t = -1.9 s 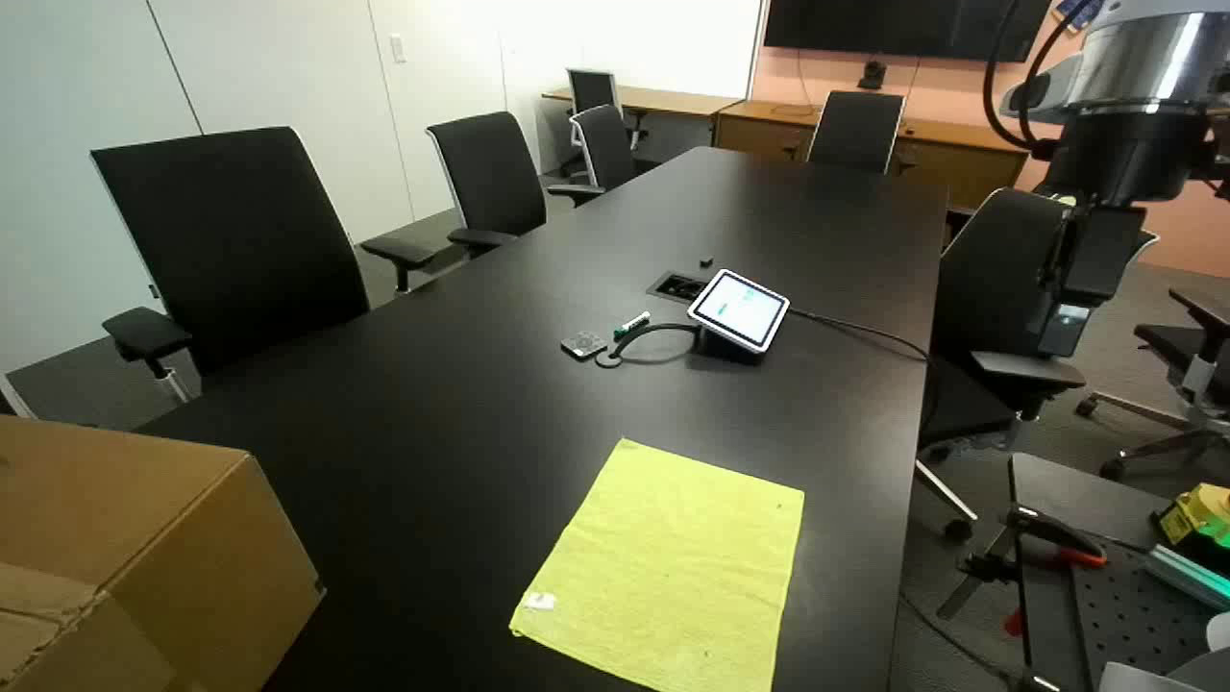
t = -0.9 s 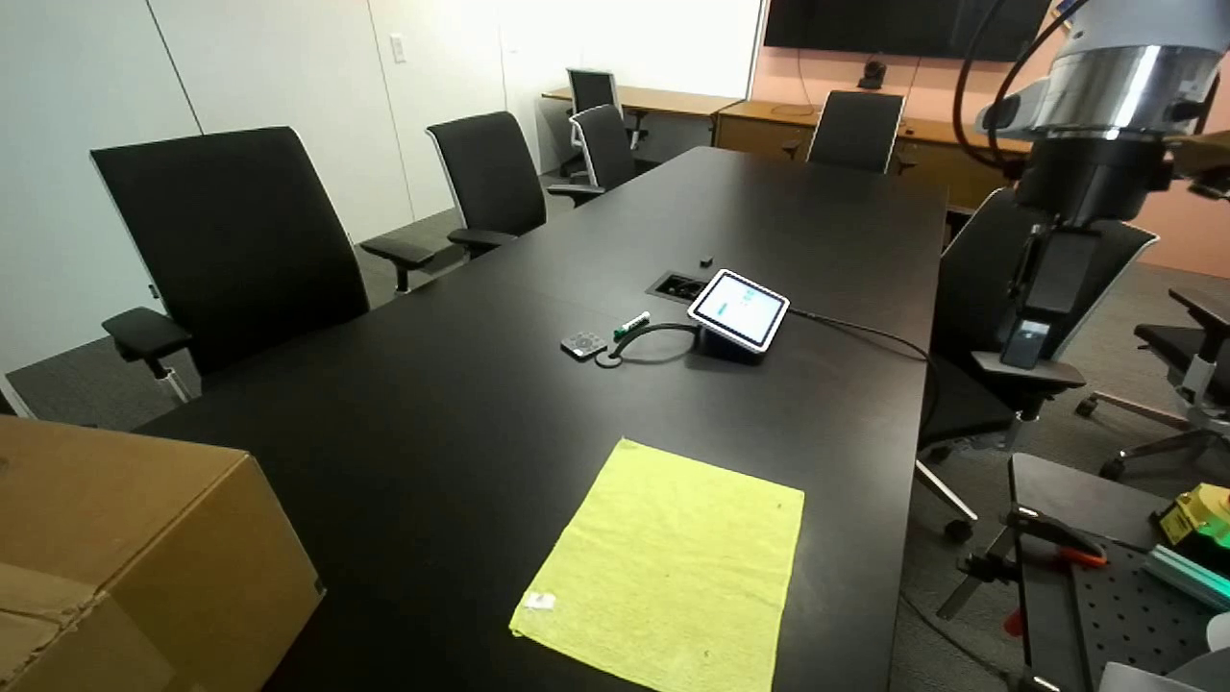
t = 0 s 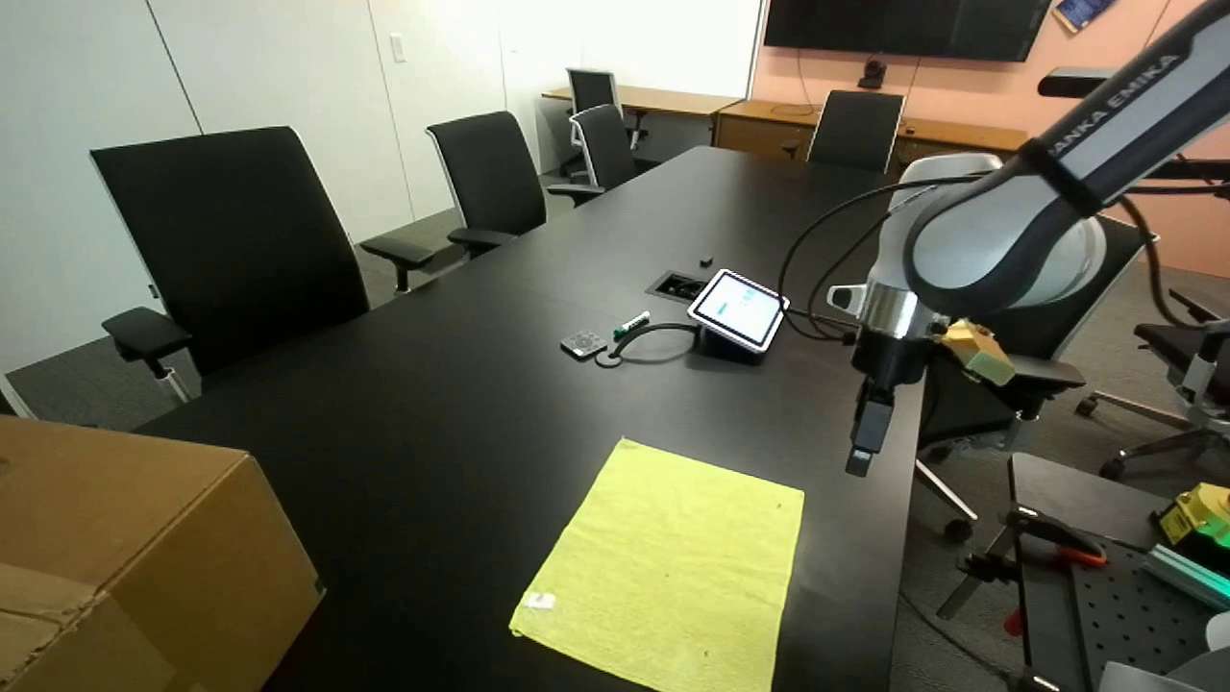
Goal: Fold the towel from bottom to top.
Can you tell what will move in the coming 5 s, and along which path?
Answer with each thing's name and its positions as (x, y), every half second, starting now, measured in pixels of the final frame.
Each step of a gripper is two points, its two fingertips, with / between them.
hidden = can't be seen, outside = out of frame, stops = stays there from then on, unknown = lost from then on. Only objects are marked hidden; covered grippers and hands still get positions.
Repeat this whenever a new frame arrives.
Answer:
gripper: (859, 439)/(857, 471) (816, 466)/(811, 498) (788, 478)/(780, 512) (780, 479)/(770, 513) (777, 480)/(768, 515) (772, 489)/(765, 514) (771, 496)/(767, 507) (792, 510)/(792, 511) (815, 508)/(815, 509) (767, 485)/(766, 486) (700, 452)/(698, 453)

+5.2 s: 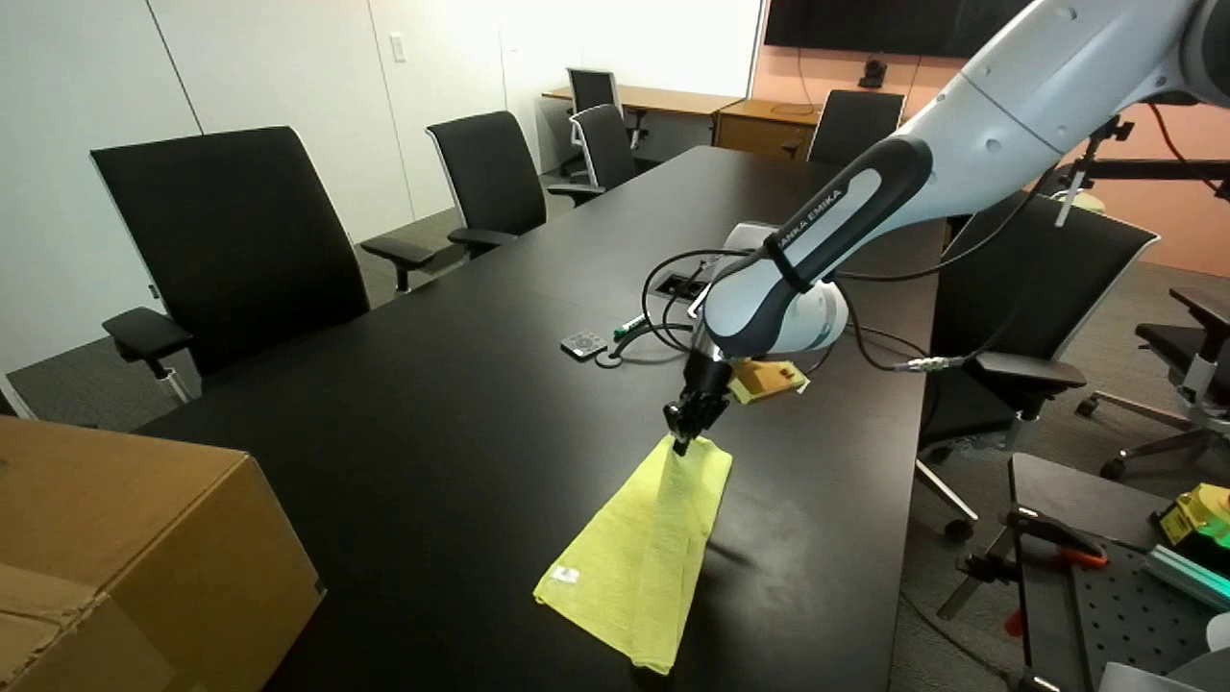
gripper: (683, 451)/(682, 451) (674, 440)/(659, 445) (674, 453)/(639, 474) (699, 534)/(679, 584) (695, 563)/(700, 631) (660, 558)/(671, 631) (665, 569)/(676, 644) (673, 579)/(684, 654) (678, 602)/(691, 681) (684, 613)/outside (680, 604)/(693, 684)

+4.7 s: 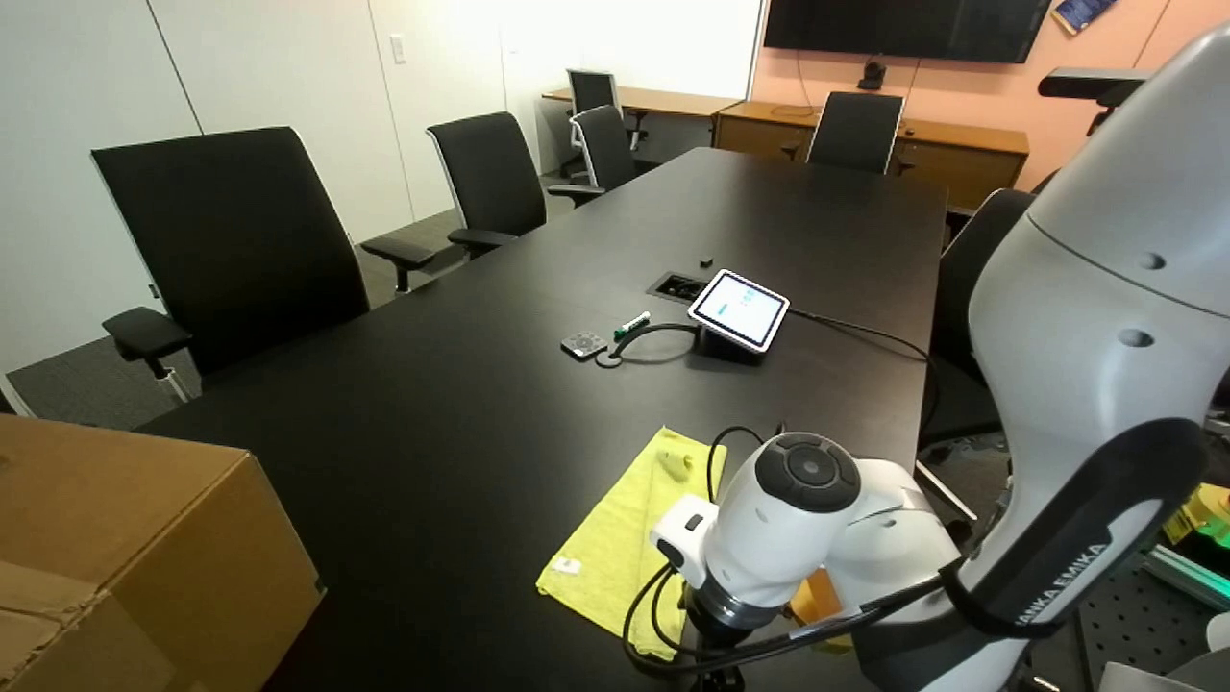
yellow towel: (642, 546) (642, 546) (642, 546) (642, 546) (642, 546) (642, 546) (642, 546) (642, 546) (640, 544) (630, 538) (608, 528)
gripper: (684, 610)/(699, 690) (676, 600)/(688, 678) (671, 588)/(681, 664) (669, 582)/(677, 656) (668, 580)/(675, 652) (666, 577)/(671, 645) (660, 577)/(663, 635) (655, 583)/(656, 617) (650, 590)/(650, 592) (620, 551)/(620, 553) (569, 512)/(568, 514)

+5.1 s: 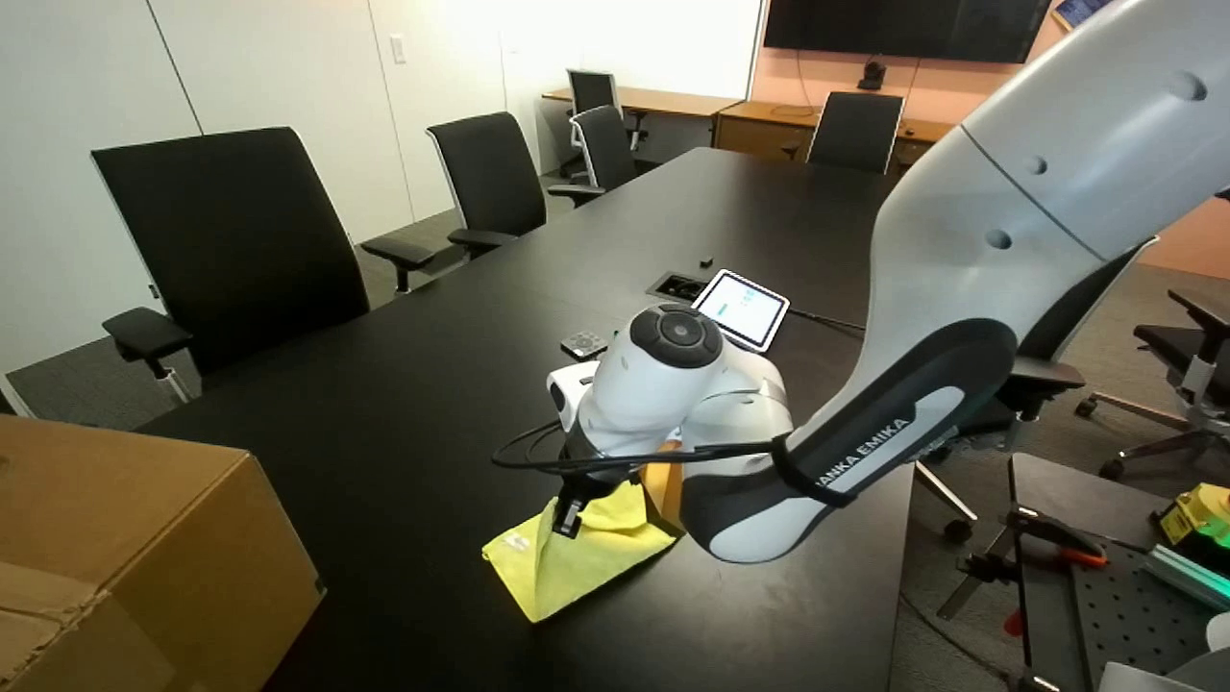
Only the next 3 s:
gripper: (561, 511)/(560, 513) (543, 495)/(542, 497) (555, 472)/(534, 499) (618, 412)/(575, 449) (705, 356)/(657, 380) (822, 313)/(782, 334) (955, 253)/(933, 270)

